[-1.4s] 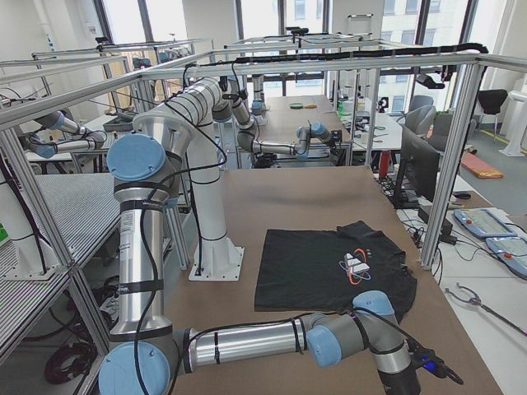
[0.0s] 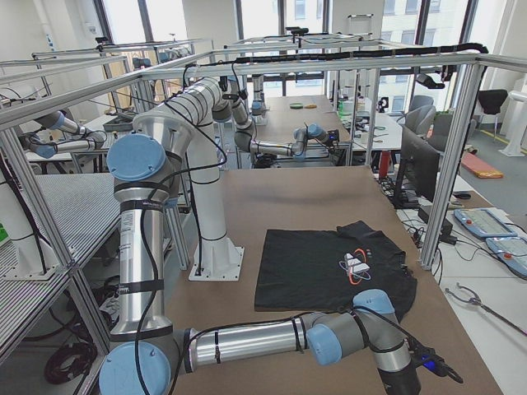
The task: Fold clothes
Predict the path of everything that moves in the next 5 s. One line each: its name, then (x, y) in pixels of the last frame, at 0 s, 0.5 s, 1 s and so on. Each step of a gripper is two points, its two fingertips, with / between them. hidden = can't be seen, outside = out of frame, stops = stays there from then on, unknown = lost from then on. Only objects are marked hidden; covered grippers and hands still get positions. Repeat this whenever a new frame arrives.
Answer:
right gripper: outside outside outside outside outside (410, 376)/(416, 373) (400, 365)/(406, 362) (390, 354)/(397, 352) (385, 347)/(393, 346) (382, 344)/(390, 343) (382, 343)/(388, 342)
left gripper: (334, 164)/(338, 163) (335, 165)/(338, 164) (336, 166)/(339, 165) (338, 169)/(341, 168) (343, 176)/(346, 175) (348, 184)/(351, 182) (354, 194)/(357, 193) (360, 204)/(363, 203) (363, 207)/(366, 206) stops

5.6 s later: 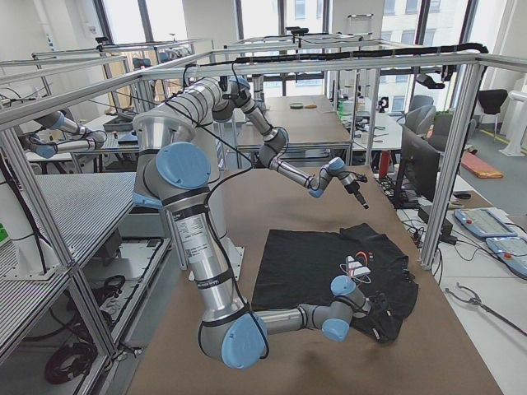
right gripper: (381, 342)/(386, 342) (382, 322)/(386, 321) (382, 301)/(386, 300) (378, 289)/(383, 289) (372, 284)/(377, 283) (369, 281)/(373, 280) (371, 285)/(375, 285) (372, 288)/(378, 287) stops
left gripper: (366, 209)/(369, 207) (366, 209)/(369, 207) (366, 209)/(369, 207) (366, 209)/(369, 208) (366, 210)/(369, 208) (366, 210)/(369, 208) (366, 211)/(370, 209) (365, 215)/(369, 214) (362, 222)/(367, 220) (361, 223)/(366, 222) (359, 225)/(364, 223)

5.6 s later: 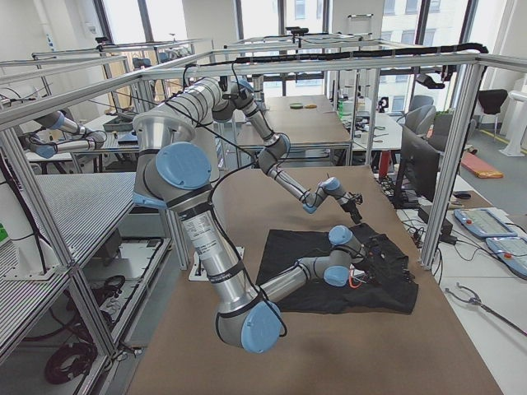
right gripper: (371, 284)/(380, 282) (371, 285)/(380, 283) (371, 286)/(380, 284) (371, 287)/(380, 285) (371, 288)/(380, 286) (371, 289)/(380, 287) (371, 290)/(380, 288) (369, 287)/(377, 285) (366, 283)/(374, 282) (353, 276)/(362, 274) (337, 271)/(346, 268)
left gripper: (357, 226)/(362, 225) (358, 226)/(362, 225) (361, 224)/(364, 223) (365, 222)/(367, 222) (369, 221)/(371, 221) (369, 227)/(371, 226) (369, 233)/(371, 233) (371, 234)/(374, 232) (373, 233)/(376, 231) (353, 217)/(358, 218) (334, 204)/(341, 207)

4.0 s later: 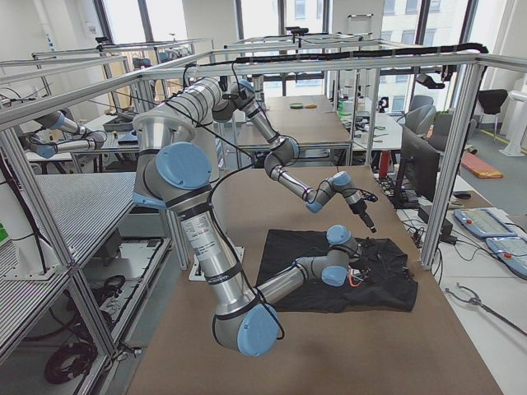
right gripper: (366, 283)/(374, 281) (352, 275)/(361, 273) (335, 271)/(344, 268) (312, 273)/(321, 270) (292, 278)/(301, 274) (286, 292)/(294, 289) (279, 305)/(288, 302) (271, 308)/(280, 305) (263, 311)/(272, 308) (258, 311)/(266, 308) (257, 310)/(264, 308)
left gripper: (373, 233)/(376, 230) (352, 216)/(357, 217) (334, 204)/(340, 206) (322, 202)/(329, 203) (311, 202)/(319, 201) (304, 205)/(312, 205) (298, 209)/(305, 208) stops

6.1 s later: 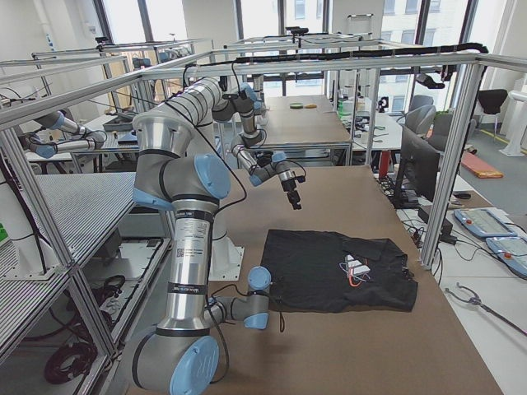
black printed T-shirt: (333, 274) (333, 274) (333, 274) (333, 274) (333, 273) (333, 273) (331, 272) (321, 269) (312, 266) stops
right gripper: (259, 307)/(262, 305) (259, 305)/(262, 304) (259, 304)/(262, 302) (259, 302)/(263, 300) (261, 300)/(264, 299) (263, 298)/(266, 297) (265, 295)/(268, 293) (268, 288)/(271, 286) (270, 281)/(274, 279) (274, 276)/(277, 274) (282, 275)/(285, 273)
left gripper: (295, 210)/(301, 209) (287, 216)/(292, 215) (280, 223)/(284, 222) (272, 229)/(276, 228) (271, 228)/(274, 227) (271, 226)/(274, 225) (270, 222)/(272, 221) (267, 214)/(269, 213) (264, 205)/(266, 205) (263, 198)/(265, 198) (271, 197)/(274, 197)

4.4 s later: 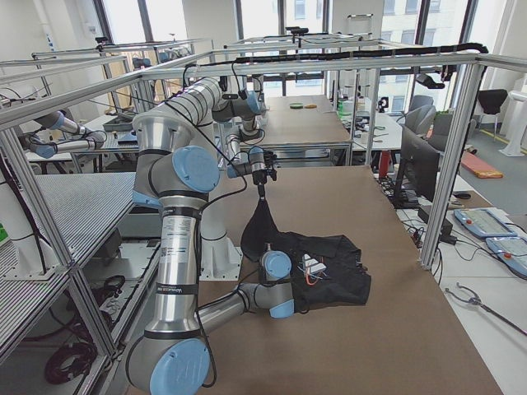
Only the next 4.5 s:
black printed T-shirt: (305, 264) (308, 265) (314, 265) (322, 266) (325, 265) (327, 264) (328, 264) (329, 265) (329, 268) (330, 271)
right gripper: (273, 276)/(276, 274) (280, 275)/(283, 274) (294, 275)/(297, 274) (320, 278)/(323, 276) (340, 284)/(343, 283) (352, 288)/(356, 286) (357, 287)/(360, 285) (359, 286)/(364, 284) (357, 284)/(365, 281) (349, 287)/(358, 283)
left gripper: (261, 198)/(263, 198) (269, 197)/(272, 197) (282, 197)/(285, 196) (303, 198)/(305, 197) (318, 204)/(320, 202) (328, 207)/(330, 205) (332, 207)/(335, 205) (336, 208)/(339, 207) (338, 211)/(343, 209) (337, 209)/(344, 207)

